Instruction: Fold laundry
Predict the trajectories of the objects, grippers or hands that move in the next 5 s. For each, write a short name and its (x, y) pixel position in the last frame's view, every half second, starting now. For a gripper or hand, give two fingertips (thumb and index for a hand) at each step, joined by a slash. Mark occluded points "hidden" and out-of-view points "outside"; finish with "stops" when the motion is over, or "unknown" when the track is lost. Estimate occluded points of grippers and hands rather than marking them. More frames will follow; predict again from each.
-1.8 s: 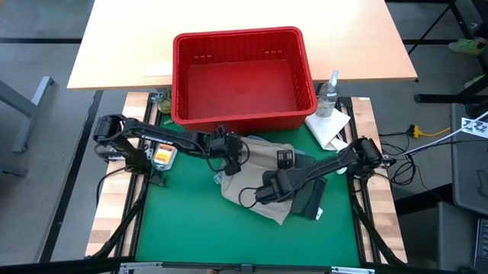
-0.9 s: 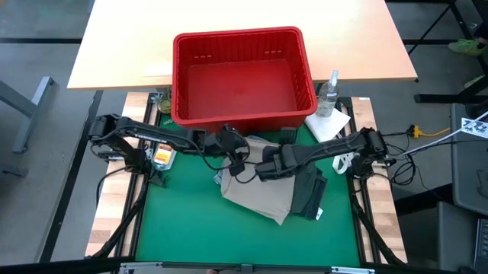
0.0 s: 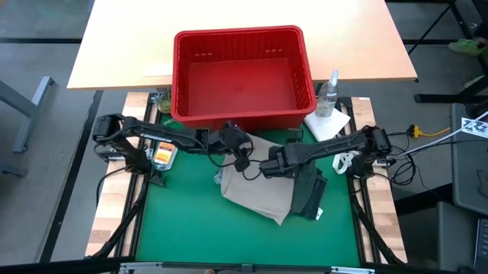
stack of folded clothes: (270, 180) (270, 180) (270, 180) (270, 180) (270, 180) (266, 185) stops
left gripper: (242, 135)/(250, 139) (215, 154)/(221, 158) (213, 167)/(216, 172) (217, 171)/(220, 175) (222, 175)/(223, 179) (219, 186)/(220, 190) (211, 192)/(214, 199) (217, 189)/(220, 196) (222, 186)/(225, 194) (225, 185)/(227, 193) (226, 187)/(227, 190)
right gripper: (269, 152)/(272, 147) (281, 185)/(284, 178) (297, 205)/(301, 199) (298, 207)/(301, 202) (299, 209)/(301, 205) (295, 205)/(297, 202) (296, 203)/(298, 200) (297, 203)/(299, 200) (298, 203)/(300, 199) (299, 203)/(302, 198) (307, 198)/(309, 188)

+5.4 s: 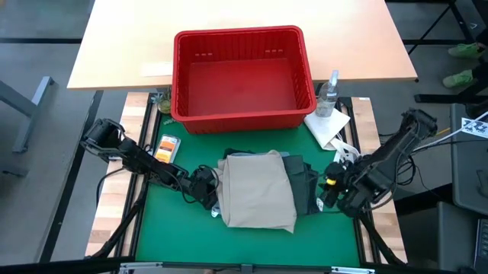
stack of folded clothes: (265, 189) (265, 189) (265, 189) (264, 191) (261, 197) (261, 200) (261, 200) (261, 200) (261, 200) (263, 201) (259, 201)
right gripper: (318, 191)/(320, 177) (312, 191)/(313, 176) (307, 191)/(309, 176) (299, 189)/(301, 179) (294, 191)/(296, 186) (293, 193)/(294, 188) (295, 195)/(297, 187) (297, 197)/(299, 187) (297, 195)/(298, 186) (295, 193)/(296, 190) (291, 190)/(292, 186)

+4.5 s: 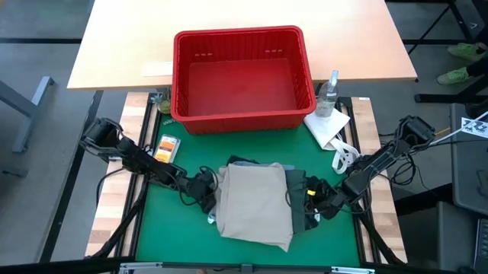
stack of folded clothes: (263, 201) (259, 201) (255, 200) (252, 193) (252, 183) (254, 177) (254, 180) (253, 190) stops
left gripper: (226, 192)/(227, 195) (222, 189)/(223, 192) (218, 186)/(219, 189) (216, 177)/(216, 181) (216, 169)/(216, 172) (216, 165)/(217, 168) (217, 171)/(218, 174) (215, 184)/(216, 187) (215, 188)/(216, 191) stops
right gripper: (295, 193)/(296, 190) (291, 190)/(292, 186) (287, 186)/(287, 183) (282, 176)/(282, 173) (281, 165)/(281, 162) (280, 157)/(280, 154) (280, 161)/(280, 158) (279, 173)/(279, 170) (280, 177)/(279, 172) stops

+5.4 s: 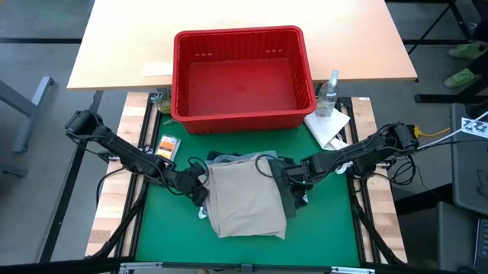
stack of folded clothes: (252, 193) (252, 193) (251, 196) (249, 200) (246, 203) (242, 203) (240, 195) (240, 190) (239, 178) (238, 163) (239, 149)
left gripper: (215, 189)/(216, 192) (215, 189)/(216, 192) (215, 189)/(216, 192) (214, 188)/(214, 191) (211, 186)/(211, 189) (207, 183)/(208, 186) (206, 176)/(207, 179) (207, 169)/(207, 172) (205, 164)/(206, 167) (206, 150)/(207, 153) (207, 139)/(208, 142)
right gripper: (281, 178)/(278, 169) (282, 179)/(280, 170) (281, 188)/(280, 183) (278, 191)/(277, 188) (274, 191)/(273, 188) (271, 189)/(270, 186) (271, 182)/(271, 179) (273, 177)/(273, 174) (271, 165)/(271, 162) (269, 150)/(269, 147) (269, 135)/(269, 132)

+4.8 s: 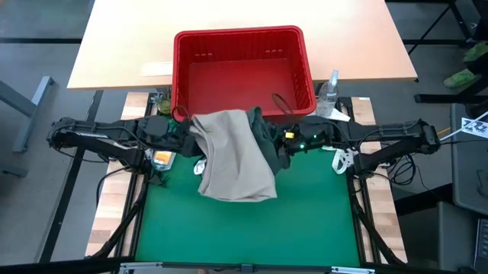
stack of folded clothes: (238, 153) (239, 142) (238, 140) (238, 139) (237, 137) (238, 133) (238, 119) (239, 104) (239, 87) (236, 72) (235, 71)
left gripper: (207, 142)/(207, 145) (208, 134)/(209, 137) (208, 133)/(209, 137) (208, 133)/(209, 136) (208, 131)/(208, 134) (208, 128)/(209, 131) (209, 117)/(210, 120) (212, 104)/(212, 107) (213, 89)/(213, 92) (210, 75)/(211, 78) (210, 72)/(211, 75)
right gripper: (269, 140)/(269, 137) (269, 128)/(269, 125) (269, 125)/(269, 122) (269, 124)/(269, 121) (270, 123)/(270, 120) (273, 120)/(273, 117) (272, 110)/(272, 107) (273, 98)/(273, 95) (274, 84)/(274, 81) (269, 69)/(269, 66) (264, 65)/(264, 62)

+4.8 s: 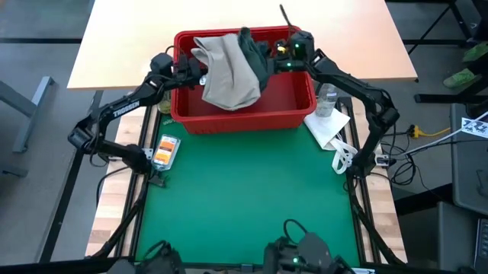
stack of folded clothes: (233, 68) (237, 74) (240, 79) (239, 80) stops
left gripper: (209, 71)/(210, 74) (212, 73)/(212, 76) (214, 75)/(215, 78) (211, 72)/(213, 78) (209, 71)/(212, 78) (209, 72)/(213, 78) (209, 73)/(215, 77) (212, 69)/(219, 72) (217, 63)/(223, 66) (220, 59)/(227, 62) (220, 64)/(225, 67)
right gripper: (263, 63)/(263, 60) (265, 67)/(265, 64) (267, 72)/(266, 68) (272, 73)/(270, 67) (273, 74)/(270, 66) (268, 73)/(265, 66) (263, 73)/(260, 66) (266, 70)/(263, 62) (272, 66)/(269, 59) (274, 63)/(272, 57) (266, 66)/(265, 61)
hand on the left: outside outside (188, 256)/(175, 248) (185, 256)/(171, 247) (185, 257)/(171, 247) (189, 259)/(176, 249) (193, 261)/(181, 250) (199, 256)/(187, 246) (205, 250)/(193, 240) (208, 244)/(196, 235) (201, 241)/(187, 230)
hand on the right: outside outside (276, 253)/(290, 244) (287, 249)/(302, 240) (291, 247)/(306, 238) (282, 247)/(296, 238) (273, 247)/(286, 239) (276, 242)/(289, 234) (283, 236)/(295, 228) (286, 231)/(299, 224) (278, 231)/(290, 223)

